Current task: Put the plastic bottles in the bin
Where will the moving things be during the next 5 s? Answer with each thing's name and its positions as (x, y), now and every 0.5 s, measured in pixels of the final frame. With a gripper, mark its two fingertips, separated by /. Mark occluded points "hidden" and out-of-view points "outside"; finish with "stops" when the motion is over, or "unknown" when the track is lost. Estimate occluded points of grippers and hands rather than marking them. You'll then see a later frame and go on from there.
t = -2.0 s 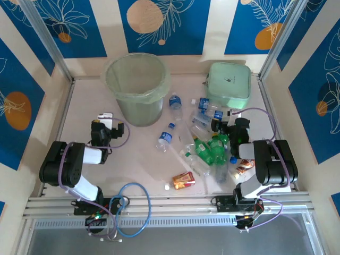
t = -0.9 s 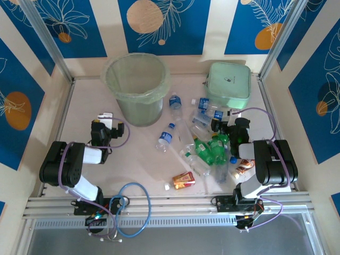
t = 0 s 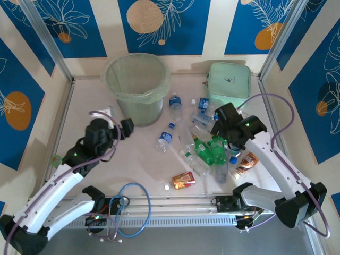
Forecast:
green soda bottle: (218, 150) (218, 150) (217, 150) (215, 150) (198, 117) (180, 84) (163, 51) (152, 63) hidden hidden hidden
robot's left gripper: (113, 121)/(129, 119) (147, 134)/(163, 139) (146, 133)/(163, 138) (146, 133)/(163, 138) (144, 134)/(162, 138) (138, 136)/(156, 140) (135, 139)/(153, 143) (140, 139)/(157, 144) (150, 140)/(167, 151) (168, 162)/(177, 179) (176, 178)/(182, 196)
robot's right gripper: (221, 130)/(241, 140) (221, 144)/(238, 152) (210, 150)/(226, 155) (209, 152)/(224, 156) (210, 151)/(222, 154) (201, 120)/(212, 123) (159, 61)/(169, 63) (145, 68)/(158, 71) (157, 70)/(173, 72) (205, 122)/(223, 127) (220, 140)/(237, 148)

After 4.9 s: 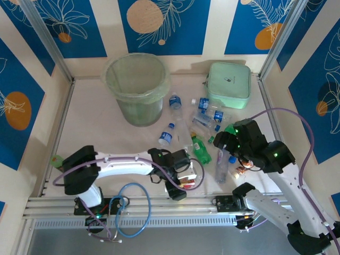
bottle with red and gold label: (181, 182) (182, 186) (181, 185) (169, 145) (158, 104) (146, 63) (144, 75) (142, 87) (140, 94) stops
robot's left gripper: (175, 177)/(182, 195) (179, 181)/(184, 195) (179, 182)/(182, 192) (178, 173)/(182, 184) (165, 102)/(175, 110) (144, 66)/(156, 69) (131, 66)/(142, 66) (128, 69)/(147, 69) (132, 98)/(150, 101) (137, 129)/(151, 131) (137, 130)/(151, 132)
robot's right gripper: (219, 140)/(236, 148) (225, 139)/(241, 149) (227, 139)/(242, 149) (227, 138)/(242, 147) (225, 137)/(239, 147) (220, 141)/(234, 150) (217, 138)/(230, 146) (207, 139)/(223, 145) (190, 141)/(206, 143) (183, 140)/(199, 140) (180, 142)/(195, 141)

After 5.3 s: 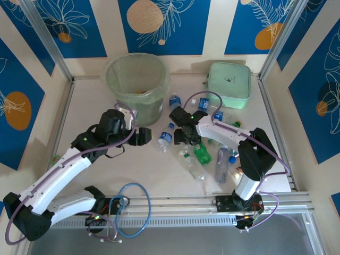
clear bottle with cream label: (184, 134) (184, 132) (185, 130) (186, 124) (165, 138) (162, 136) (159, 129) (151, 96) (134, 73) (133, 86) hidden
robot's left gripper: (137, 131)/(151, 133) (137, 131)/(150, 133) (138, 126)/(153, 127) (146, 115)/(160, 115) (151, 111)/(160, 109) (147, 112)/(155, 110) (148, 110)/(152, 108) (132, 77)/(136, 74) (108, 58)/(111, 54) (104, 64)/(111, 53) (103, 65)/(114, 56)
robot's right gripper: (181, 141)/(194, 140) (182, 141)/(193, 140) (184, 138)/(194, 137) (190, 139)/(200, 137) (172, 151)/(180, 146) (169, 149)/(177, 143) (167, 147)/(175, 141) (181, 139)/(196, 132) (187, 145)/(202, 140) (189, 145)/(205, 141) (207, 135)/(224, 137)

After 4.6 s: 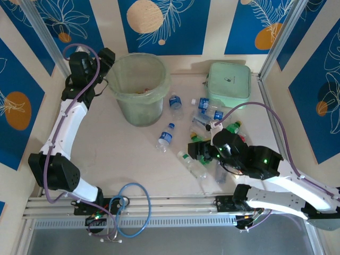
clear bottle with red and white label: (222, 165) (222, 165) (222, 165) (222, 165) (221, 164) (217, 161) (209, 155) (185, 149) (173, 132) (166, 104) (150, 86)
robot's left gripper: (104, 64)/(111, 53) (112, 70)/(124, 65) (144, 131)/(157, 133) (146, 133)/(159, 135) (146, 133)/(159, 136) (146, 133)/(159, 136) (145, 132)/(159, 135) (149, 119)/(162, 121) (154, 119)/(162, 117) (137, 127)/(146, 125) (134, 136)/(144, 134)
robot's right gripper: (190, 144)/(206, 140) (214, 132)/(231, 136) (224, 140)/(238, 147) (218, 157)/(231, 164) (215, 160)/(228, 165) (214, 160)/(225, 164) (208, 150)/(218, 152) (178, 149)/(188, 146) (165, 145)/(174, 141) (162, 92)/(171, 90) (153, 63)/(161, 64)

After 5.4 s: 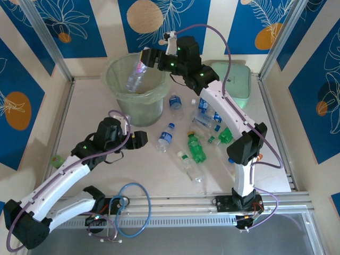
clear bottle with red and white label: (138, 72) (143, 78) (148, 85) (151, 89) stops
small bottle with blue label and cap: (166, 138) (166, 138) (166, 138) (166, 138) (166, 137) (169, 137) (174, 121) (157, 79) (141, 72) (135, 88) (136, 88)
robot's left gripper: (134, 137)/(146, 136) (139, 138)/(151, 139) (153, 138)/(169, 144) (156, 136)/(170, 144) (155, 140)/(167, 147) (158, 142)/(167, 148) (166, 127)/(176, 134) (149, 84)/(162, 88) (125, 68)/(137, 69) (120, 76)/(135, 76) (136, 79)/(152, 82)
robot's right gripper: (142, 55)/(154, 57) (159, 69)/(171, 72) (199, 112)/(213, 115) (213, 137)/(228, 142) (213, 136)/(228, 142) (214, 135)/(229, 142) (220, 133)/(235, 141) (220, 134)/(233, 142) stops

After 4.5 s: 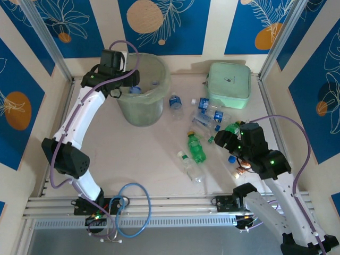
brown coffee bottle: (248, 163) (248, 163) (248, 163) (248, 163) (248, 163) (247, 164) (246, 162) (242, 156) (228, 142) (199, 111) (174, 84)
robot's left gripper: (120, 76)/(135, 76) (137, 79)/(153, 83) (163, 133)/(175, 141) (162, 137)/(174, 144) (156, 139)/(169, 147) (155, 140)/(168, 147) (156, 141)/(169, 148) (156, 141)/(169, 148) (154, 143)/(168, 150) (145, 144)/(159, 151) (142, 144)/(157, 150)
robot's right gripper: (219, 136)/(232, 144) (219, 136)/(232, 144) (229, 135)/(242, 145) (236, 141)/(248, 151) (242, 144)/(253, 155) (248, 154)/(258, 167) (248, 157)/(255, 167) (247, 151)/(254, 160) (231, 131)/(240, 139) (197, 92)/(206, 99) (170, 66)/(178, 73)

